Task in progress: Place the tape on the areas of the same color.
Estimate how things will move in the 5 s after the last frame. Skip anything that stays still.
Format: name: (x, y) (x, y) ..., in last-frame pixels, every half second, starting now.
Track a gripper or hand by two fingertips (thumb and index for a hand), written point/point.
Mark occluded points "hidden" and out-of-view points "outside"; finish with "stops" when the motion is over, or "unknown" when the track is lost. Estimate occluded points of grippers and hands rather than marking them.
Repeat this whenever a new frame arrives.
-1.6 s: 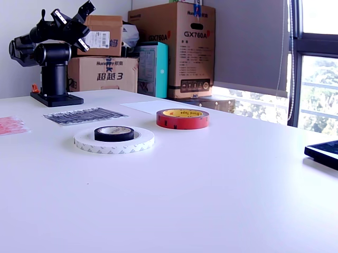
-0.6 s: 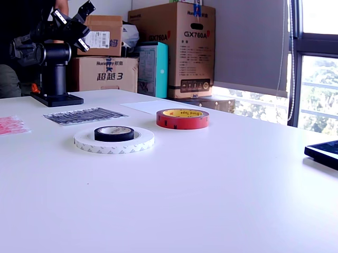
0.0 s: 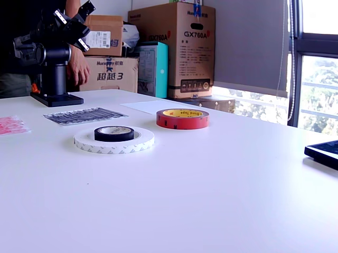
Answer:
black robot gripper: (84, 32)/(88, 34) (84, 32)/(88, 34) (84, 32)/(88, 34) (84, 32)/(88, 34) (84, 32)/(88, 34) (84, 32)/(88, 34) (85, 19)/(88, 21) (85, 10)/(88, 12) outside outside outside
hand on the left: outside outside outside outside (53, 68)/(50, 70) (72, 59)/(69, 62) (92, 46)/(88, 50) outside (125, 68)/(118, 69) (119, 73)/(113, 74) (112, 80)/(107, 81)
hand on the right: (69, 79)/(76, 85) (80, 73)/(85, 81) (100, 70)/(104, 78) (133, 70)/(136, 75) (160, 72)/(161, 76) (175, 75)/(177, 81) (178, 77)/(180, 82) (217, 83)/(219, 89) (223, 85)/(225, 90) (199, 82)/(202, 87) (183, 81)/(188, 84)

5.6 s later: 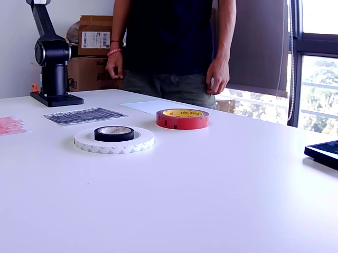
black robot gripper: outside outside (101, 18)/(105, 17) (105, 24)/(109, 23) (98, 45)/(103, 44) (98, 59)/(104, 58) (101, 69)/(107, 68) (100, 78)/(107, 77) (100, 88)/(107, 87) (100, 103)/(107, 102) (97, 118)/(104, 116)
hand on the left: (122, 78)/(116, 78) (127, 77)/(121, 77) (130, 78)/(124, 78) (131, 78)/(125, 78) (130, 77)/(124, 77) (140, 78)/(134, 78) (153, 78)/(148, 78) (172, 75)/(167, 75) (190, 73)/(185, 73) (192, 73)/(187, 73) (194, 74)/(190, 74)
hand on the right: (208, 87)/(210, 93) (212, 89)/(213, 94) (215, 90)/(217, 95) (217, 90)/(218, 95) (220, 89)/(221, 94) (235, 92)/(236, 97) (252, 96)/(254, 101) (267, 99)/(269, 104) (282, 102)/(283, 107) (286, 103)/(288, 108) (287, 102)/(288, 108)

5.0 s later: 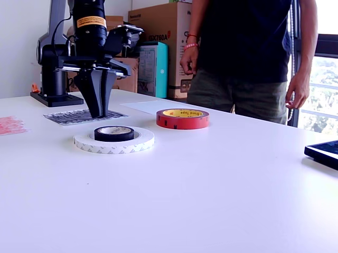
black robot gripper: (97, 118)/(104, 116) (102, 115)/(110, 114) (109, 117)/(116, 116) (111, 120)/(119, 119) (116, 121)/(124, 120) (113, 127)/(121, 126) (110, 133)/(119, 131) (112, 135)/(122, 133) (111, 132)/(120, 131) (107, 113)/(116, 113) (104, 122)/(113, 121)

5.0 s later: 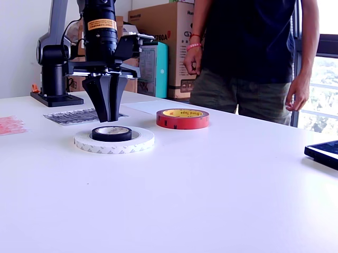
black tape roll: (112, 134) (112, 134) (112, 134) (112, 134) (111, 134) (110, 134) (111, 134) (109, 135) (107, 136) (107, 131) (108, 122)
white tape roll: (114, 140) (114, 140) (114, 140) (114, 140) (114, 140) (114, 140) (114, 140) (111, 142) (107, 144) (104, 143) (100, 141)
black robot gripper: (104, 122)/(113, 121) (111, 116)/(120, 115) (108, 117)/(118, 116) (106, 118)/(124, 117) (106, 123)/(125, 122) (107, 130)/(125, 129) (114, 131)/(125, 131) (114, 132)/(125, 131) (114, 133)/(124, 131) (115, 128)/(125, 126) (116, 119)/(125, 118)
hand on the left: (199, 74)/(193, 74) (199, 74)/(193, 74) (202, 69)/(197, 69) (224, 81)/(218, 81) (245, 88)/(239, 89) (265, 92)/(259, 94) (285, 81)/(279, 82) (305, 78)/(299, 78) (324, 74)/(319, 75) (329, 77)/(323, 78) (324, 83)/(318, 84)
hand on the right: (287, 105)/(288, 110) (286, 105)/(287, 110) (292, 110)/(293, 114) (307, 105)/(309, 110) outside outside outside outside outside outside outside

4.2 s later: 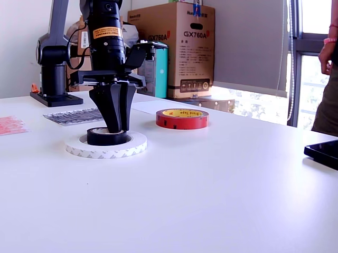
black tape roll: (107, 137) (108, 128) (108, 119) (107, 104) (106, 94) (100, 95) (93, 101) (90, 107) (90, 106) (85, 98) (82, 96)
white tape roll: (106, 144) (102, 142) (98, 140) stops
black robot gripper: (115, 133)/(124, 131) (116, 125)/(125, 123) (117, 116)/(125, 115) (115, 101)/(123, 100) (113, 92)/(120, 91) (106, 93)/(113, 92) (98, 99)/(104, 99) (95, 105)/(101, 105) (94, 104)/(101, 104) (90, 96)/(96, 96) (87, 95)/(93, 95)
hand on the left: (332, 73)/(326, 74) (327, 79)/(321, 80) (322, 85)/(316, 87) (307, 87)/(303, 90) (294, 88)/(290, 90) (295, 89)/(292, 91) (296, 90)/(293, 92) (296, 90)/(292, 92) stops

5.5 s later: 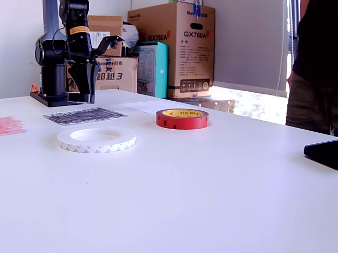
black tape roll: (81, 98) (80, 102) (80, 107) (80, 110) stops
black robot gripper: (86, 96)/(92, 96) (83, 98)/(91, 98) (81, 99)/(90, 99) (81, 96)/(91, 97) (89, 75)/(99, 77) (111, 77)/(120, 78) (135, 81)/(145, 82) (146, 80)/(162, 82) (155, 87)/(171, 88) (174, 107)/(185, 106) (178, 119)/(187, 116)

